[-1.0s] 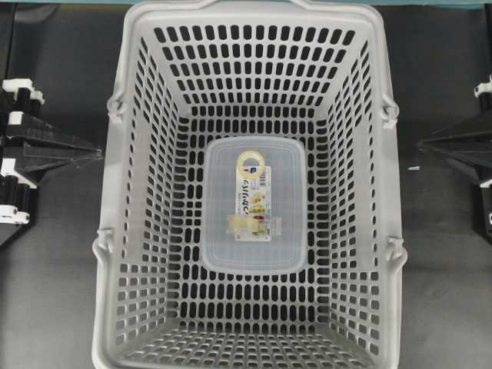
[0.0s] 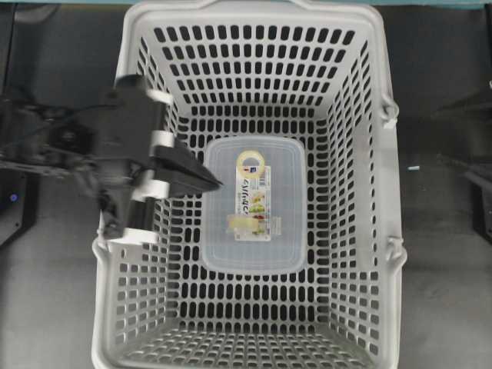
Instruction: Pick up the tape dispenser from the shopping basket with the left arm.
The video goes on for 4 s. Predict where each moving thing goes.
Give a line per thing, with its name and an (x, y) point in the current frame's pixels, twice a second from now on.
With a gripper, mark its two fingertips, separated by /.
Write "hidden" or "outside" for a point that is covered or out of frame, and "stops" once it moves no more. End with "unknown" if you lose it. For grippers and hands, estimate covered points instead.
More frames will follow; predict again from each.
clear tape dispenser with yellowish tape: (253, 224) (253, 224) (253, 224) (253, 224) (256, 204) (260, 183) stops
left gripper: (223, 183)/(221, 187) (241, 175)/(233, 225) (251, 187)/(243, 239) (249, 202)/(244, 236) (251, 189)/(247, 215) (253, 171)/(249, 193) stops
right gripper: (430, 115)/(437, 156) (432, 111)/(440, 160) (435, 110)/(442, 161) (435, 110)/(443, 161) (438, 110)/(445, 162) stops

